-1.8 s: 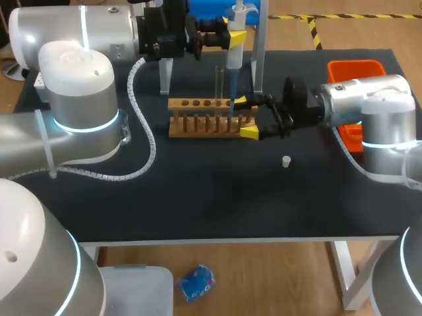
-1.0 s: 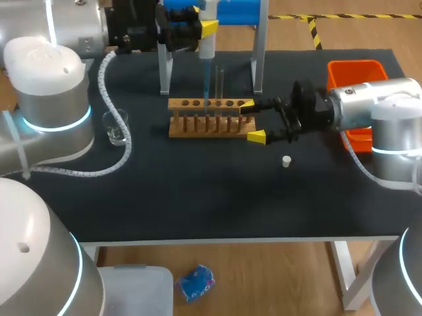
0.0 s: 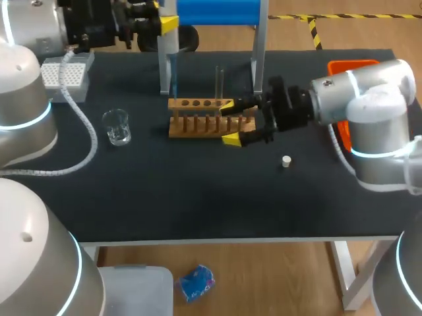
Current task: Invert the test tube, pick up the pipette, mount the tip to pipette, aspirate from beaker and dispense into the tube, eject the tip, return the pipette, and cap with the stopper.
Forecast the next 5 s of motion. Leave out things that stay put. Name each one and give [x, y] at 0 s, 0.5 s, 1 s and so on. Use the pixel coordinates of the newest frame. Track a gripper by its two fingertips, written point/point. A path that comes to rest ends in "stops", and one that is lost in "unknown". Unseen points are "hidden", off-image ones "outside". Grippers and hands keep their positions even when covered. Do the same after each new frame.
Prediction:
white pipette with blue tip: [171, 36] [151, 34] [132, 33] [113, 35] [103, 46] [102, 55] [102, 58] [103, 62] [105, 66] [105, 71] [105, 79]
robot's left gripper: [176, 11]/[179, 18] [134, 6]/[138, 13] [132, 7]/[136, 14] [113, 11]/[116, 18] [103, 25]/[107, 32] [102, 35]/[106, 41] [102, 37]/[106, 43] [104, 45]/[108, 51] [104, 46]/[108, 52] [104, 50]/[108, 56] [103, 58]/[108, 64]
robot's right gripper: [222, 139]/[219, 114] [193, 155]/[196, 128] [188, 156]/[193, 130] [172, 161]/[179, 135] [154, 160]/[162, 136] [143, 160]/[153, 138] [135, 162]/[146, 140] [131, 163]/[143, 141] stops

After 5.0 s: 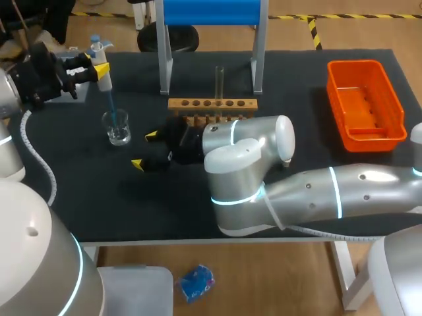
white pipette with blue tip: [105, 79] [107, 82] [107, 84] [107, 86] stops
robot's left gripper: [103, 58]/[108, 64] [105, 61]/[110, 67] [106, 63]/[110, 69] [106, 66]/[111, 72] stops
robot's right gripper: [131, 163]/[143, 141] [131, 163]/[143, 141] [131, 163]/[143, 141] [131, 163]/[143, 141] [131, 163]/[143, 141] [131, 163]/[143, 141] [131, 163]/[143, 141] [128, 157]/[140, 134] [129, 142]/[141, 118] [137, 121]/[147, 96] [149, 99]/[154, 73]

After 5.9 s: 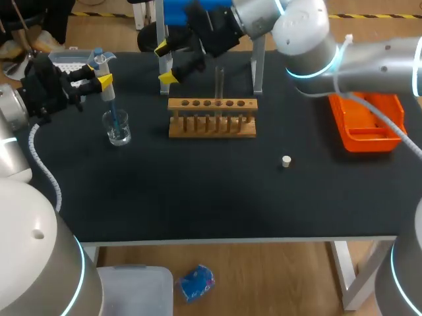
robot's right gripper: [158, 80]/[154, 57] [142, 66]/[135, 43] [134, 61]/[125, 38] [121, 54]/[115, 41] [103, 40]/[103, 39] [101, 40]/[101, 40] [91, 41]/[91, 40] [87, 46]/[87, 46] [87, 49]/[87, 49] [88, 51]/[88, 51] [89, 56]/[89, 55]

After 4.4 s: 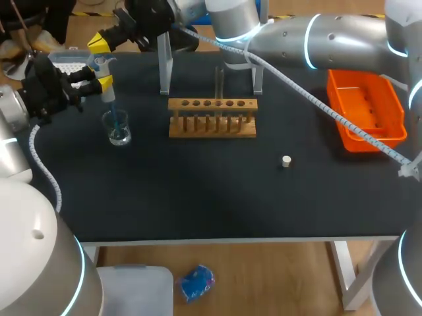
robot's right gripper: [88, 51]/[88, 51] [89, 55]/[89, 55] [90, 57]/[89, 57] [86, 52]/[86, 52] [87, 41]/[86, 41] [130, 46]/[119, 31] [157, 58]/[144, 32] [165, 58]/[157, 33] [218, 66]/[215, 42] [254, 82]/[253, 57] [249, 87]/[251, 61]

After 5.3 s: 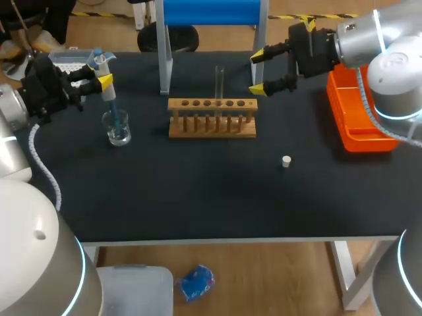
white pipette with blue tip: [108, 90] [108, 90] [108, 90] [108, 90] [108, 90] [108, 89] [108, 84] [109, 80] [106, 71] [101, 40] [103, 9]
robot's left gripper: [106, 69]/[111, 75] [106, 69]/[111, 75] [106, 69]/[111, 75] [106, 69]/[111, 75] [106, 69]/[111, 75] [106, 69]/[111, 75] [106, 62]/[111, 68] [107, 61]/[112, 67] [105, 55]/[110, 61] [99, 16]/[104, 23] outside
robot's right gripper: [249, 89]/[249, 63] [241, 91]/[240, 67] [231, 92]/[229, 70] [228, 90]/[225, 67] stops

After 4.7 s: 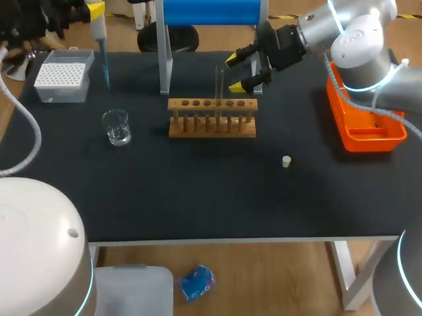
white pipette with blue tip: [98, 23] [106, 0] [158, 0] [204, 0] [231, 0] [229, 0] [227, 0] stops
robot's left gripper: outside/[103, 3] outside outside outside outside outside outside outside outside outside outside

